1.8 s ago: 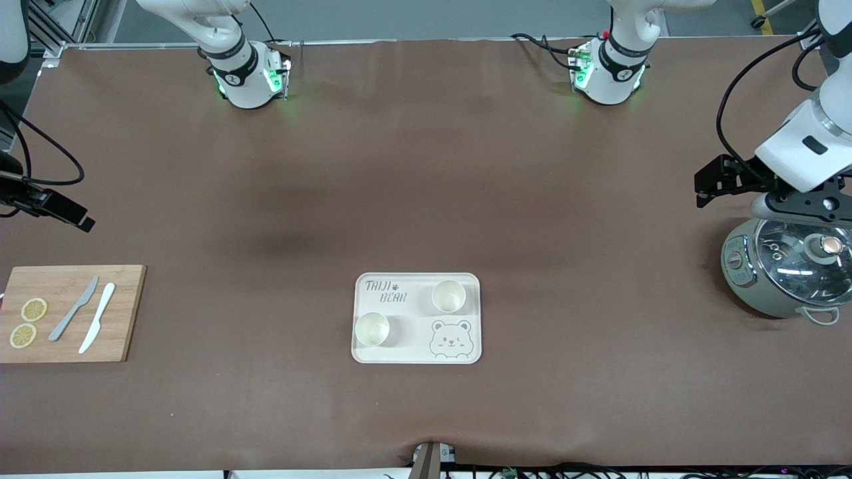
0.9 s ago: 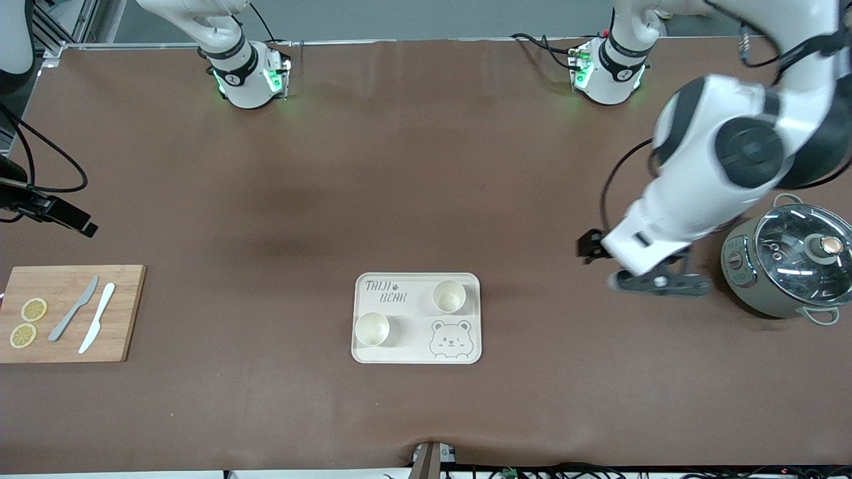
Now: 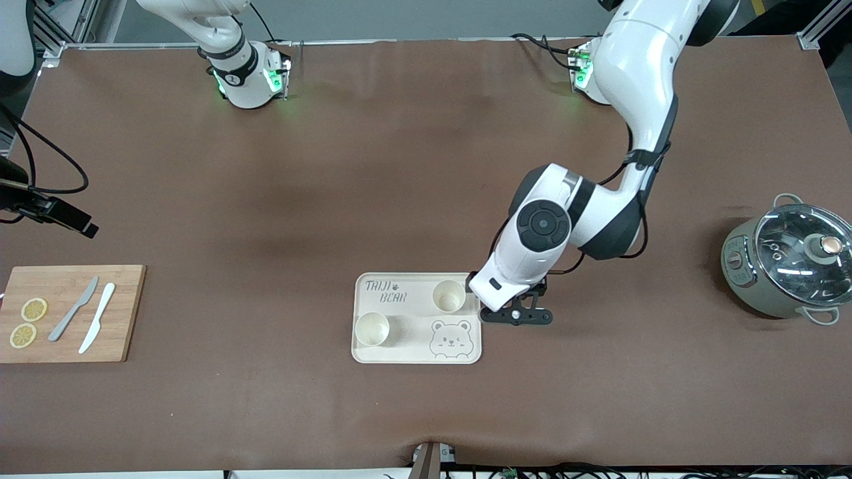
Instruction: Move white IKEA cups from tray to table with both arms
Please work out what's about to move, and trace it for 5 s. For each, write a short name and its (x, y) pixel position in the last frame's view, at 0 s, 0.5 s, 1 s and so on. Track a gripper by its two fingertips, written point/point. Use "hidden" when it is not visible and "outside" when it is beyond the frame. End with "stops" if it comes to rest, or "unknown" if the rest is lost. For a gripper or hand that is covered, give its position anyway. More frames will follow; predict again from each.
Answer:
white cup: (449, 295) (449, 295) (449, 295) (449, 295) (449, 295) (449, 295) (469, 288) (530, 280) (565, 278) (580, 278) (583, 280)
robot's left gripper: (478, 293)/(519, 295) (467, 298)/(506, 300) (453, 299)/(491, 302) (448, 303)/(485, 307) (453, 306)/(477, 307) (463, 308)/(464, 308) (484, 294)/(486, 294) (548, 283)/(550, 283) (586, 281)/(588, 282) (594, 281)/(596, 282) (595, 285)/(597, 285)
robot's right gripper: (49, 220)/(94, 233) (47, 222)/(92, 236) (46, 222)/(91, 236) (55, 227)/(99, 240) (97, 248)/(137, 265) (186, 299)/(219, 321) (253, 320)/(282, 343) (299, 311)/(330, 332) (318, 314)/(347, 336) (329, 312)/(358, 333) (344, 304)/(375, 324)

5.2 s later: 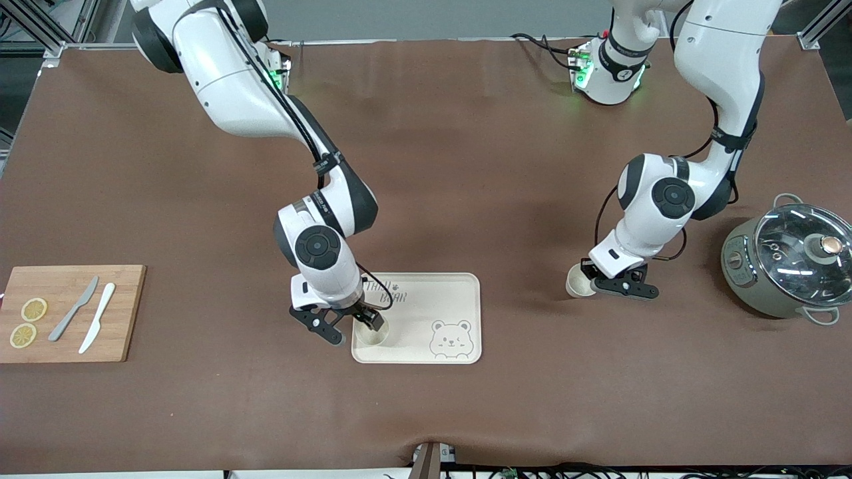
white cup: (371, 329) (371, 329) (371, 329) (371, 329) (370, 331) (360, 334) (288, 319) (214, 299) (181, 288) (191, 290) (220, 297)
robot's left gripper: (595, 285)/(597, 286) (585, 285)/(607, 289) (595, 269)/(637, 275) (626, 277)/(671, 281) (661, 246)/(713, 250) (680, 193)/(736, 199) (677, 190)/(733, 199) (680, 199)/(737, 208) (684, 199)/(741, 208) (701, 202)/(758, 208) (700, 201)/(757, 208)
robot's right gripper: (342, 305)/(373, 325) (343, 310)/(373, 329) (344, 312)/(372, 330) (356, 326)/(364, 331) (361, 328)/(362, 329) (353, 328)/(354, 329) (290, 319)/(292, 320) (203, 294)/(205, 295) (156, 287)/(157, 287) (177, 294)/(179, 294) (208, 298)/(209, 298)

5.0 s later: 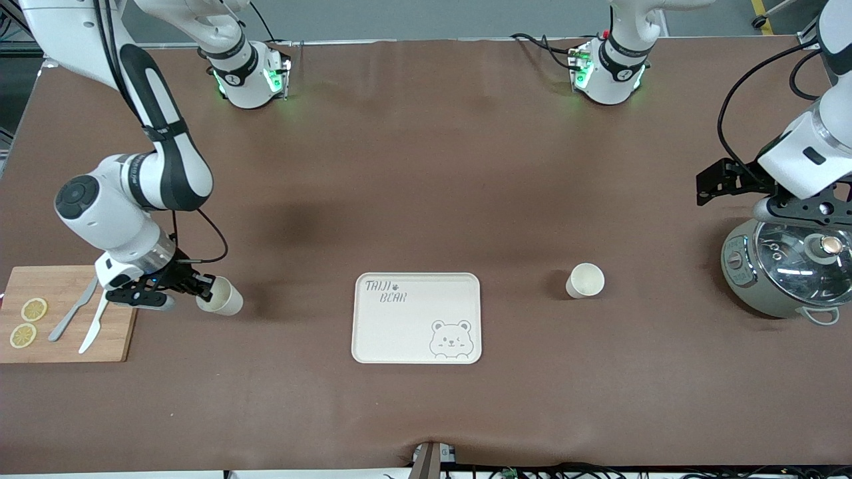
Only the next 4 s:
white cup: (220, 297) (236, 302) (242, 305) stops
robot's right gripper: (207, 298)/(208, 298) (223, 303)/(225, 304) (231, 307)/(233, 307) (233, 308)/(235, 308) (220, 302)/(246, 304) (148, 270)/(186, 274) (69, 192)/(115, 196) (18, 175)/(70, 185) (19, 185)/(70, 196)

